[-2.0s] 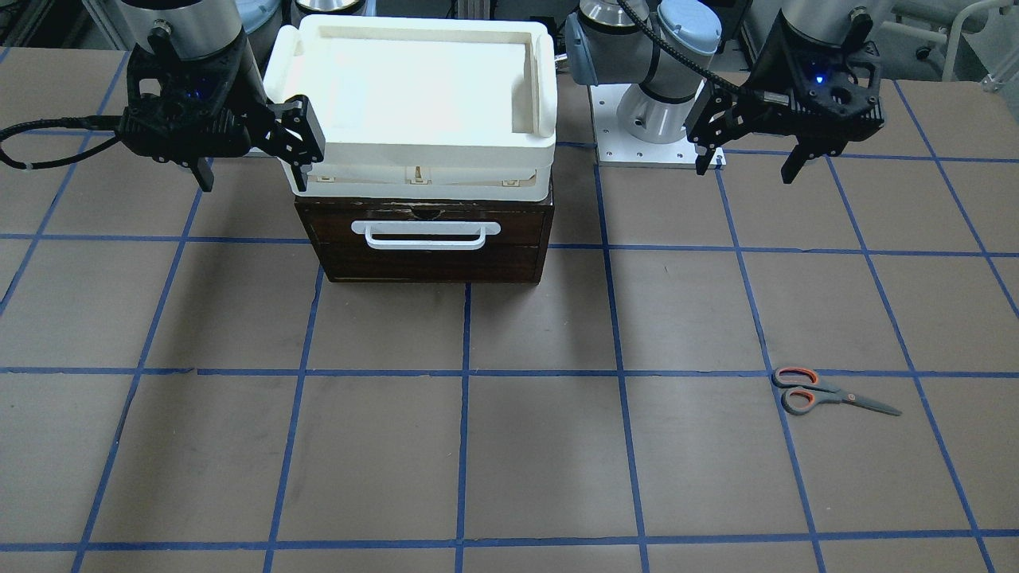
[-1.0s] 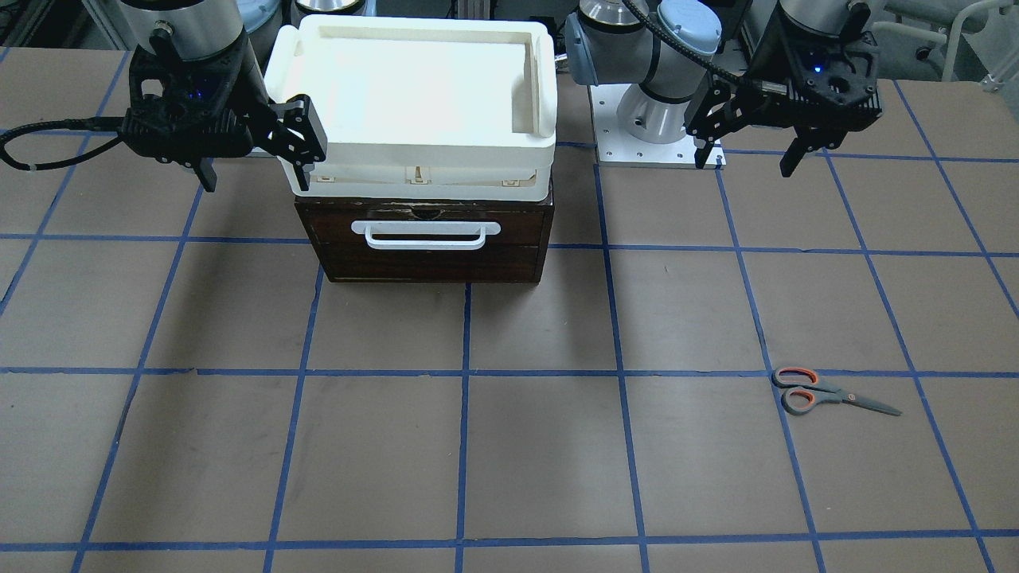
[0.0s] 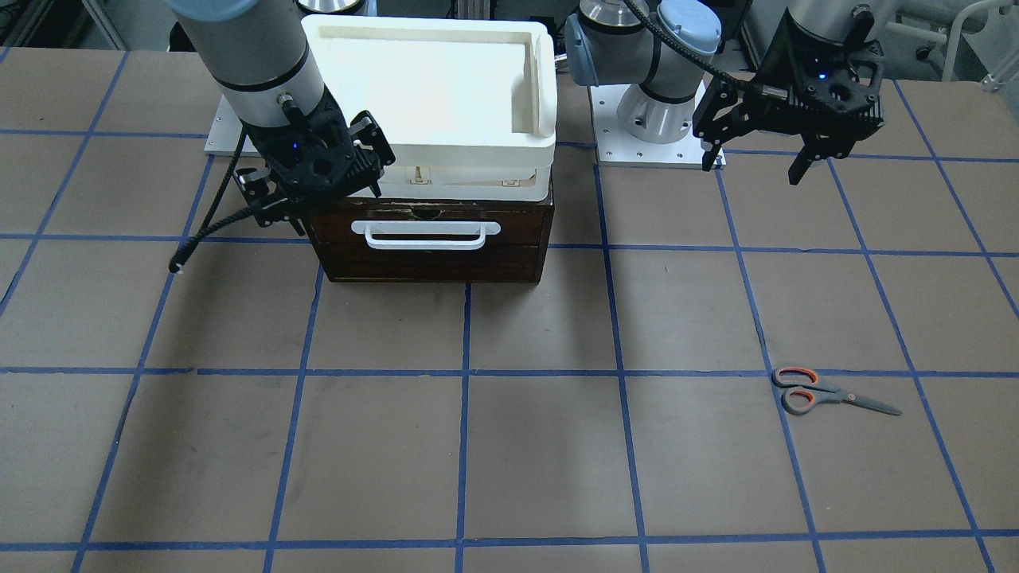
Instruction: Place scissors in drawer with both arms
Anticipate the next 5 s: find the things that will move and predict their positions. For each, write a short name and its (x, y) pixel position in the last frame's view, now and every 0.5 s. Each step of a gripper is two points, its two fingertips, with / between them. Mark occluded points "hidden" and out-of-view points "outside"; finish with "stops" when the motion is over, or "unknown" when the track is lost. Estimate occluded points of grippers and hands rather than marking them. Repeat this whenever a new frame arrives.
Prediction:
robot's left gripper: (786, 181)/(707, 169) (825, 202)/(749, 176) (856, 242)/(793, 200) (859, 298)/(816, 243) (869, 348)/(844, 289) (858, 371)/(849, 313) (865, 395)/(857, 339) (854, 409)/(849, 354) (850, 413)/(846, 360) (840, 420)/(836, 368) (831, 419)/(828, 370)
robot's right gripper: (369, 191)/(299, 223) (380, 213)/(342, 273) (383, 236)/(363, 300) (408, 245)/(401, 306) (407, 245)/(409, 305) (410, 237)/(411, 296) (420, 236)/(419, 292) (420, 236)/(420, 289) (421, 238)/(421, 292) (422, 232)/(422, 289) (419, 227)/(420, 283)

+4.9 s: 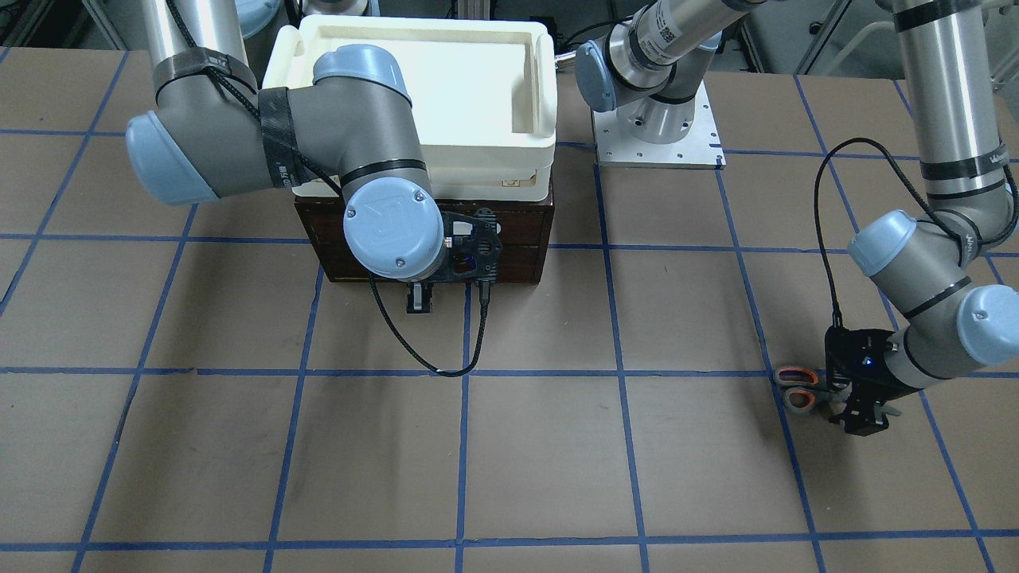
orange-handled scissors: (830, 395) (830, 395) (830, 396) (832, 397) (839, 395) (846, 392) (851, 388) (841, 376) (836, 367) (831, 359) (823, 346)
wooden drawer with white handle: (427, 218) (427, 218) (427, 218) (427, 219) (427, 226) (427, 232) (427, 238) (427, 248) (427, 260) (427, 272) (427, 281)
robot's left gripper: (833, 420)/(829, 370) (834, 421)/(832, 378) (833, 415)/(832, 386) (835, 408)/(834, 391) (840, 406)/(839, 390) (851, 407)/(851, 391) (863, 401)/(862, 384) (853, 392)/(852, 374) (851, 381)/(849, 362) (850, 376)/(849, 357) (833, 363)/(833, 343)
robot's right gripper: (420, 226)/(420, 282) (419, 229)/(419, 284) (420, 232)/(420, 286) (421, 238)/(422, 291) (422, 257)/(424, 294) (428, 277)/(430, 314) (431, 293)/(433, 331) (428, 306)/(432, 344) (430, 324)/(434, 362) (431, 341)/(435, 380) (430, 358)/(435, 398)

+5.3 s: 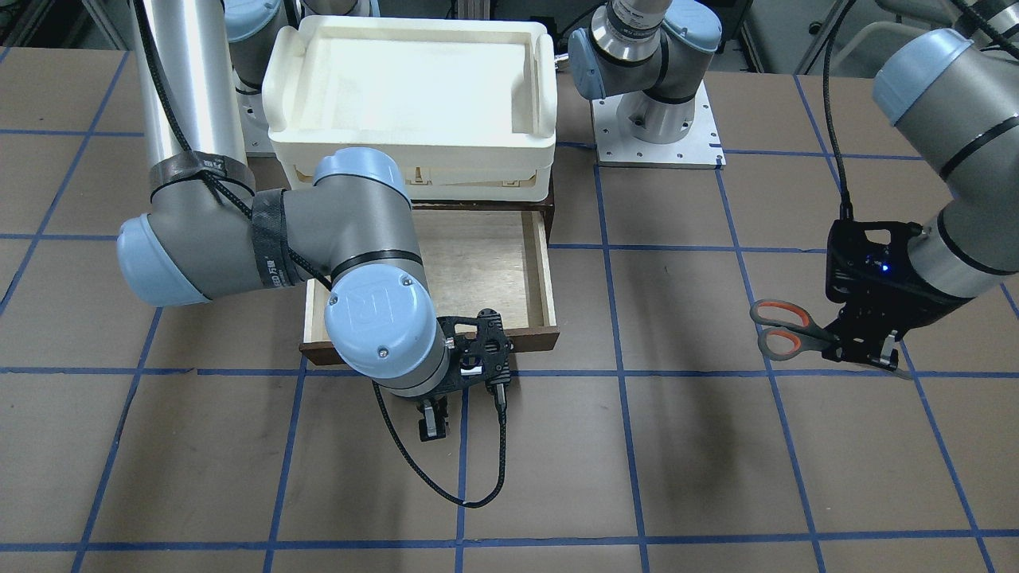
orange-handled scissors: (817, 337) (795, 312) (761, 290) (701, 276) (614, 267) (523, 269) (467, 275) (450, 277) (434, 279) stops
robot's left gripper: (827, 356)/(827, 336) (799, 335)/(800, 315) (780, 307)/(782, 288) (722, 292)/(724, 272) (619, 278)/(620, 258) (532, 281)/(533, 261) (472, 281)/(473, 262) (452, 283)/(453, 265) (447, 286)/(446, 267) stops
robot's right gripper: (430, 362)/(436, 403) (425, 342)/(432, 408) (408, 328)/(413, 398) (334, 259)/(315, 333) (280, 166)/(219, 223) (277, 170)/(192, 193) (269, 182)/(182, 184) stops

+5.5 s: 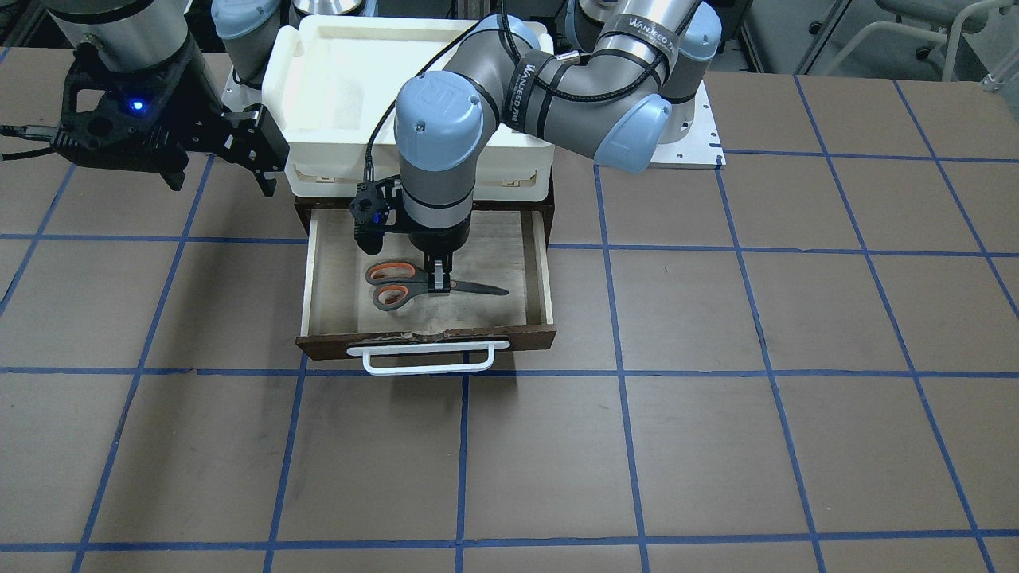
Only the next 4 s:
robot's left gripper: (438, 288)/(437, 264) (445, 298)/(444, 243) (499, 311)/(486, 251) (598, 324)/(566, 263) (704, 321)/(653, 263) (750, 291)/(681, 245) (732, 245)/(655, 221) (743, 208)/(665, 201) (739, 200)/(661, 195)

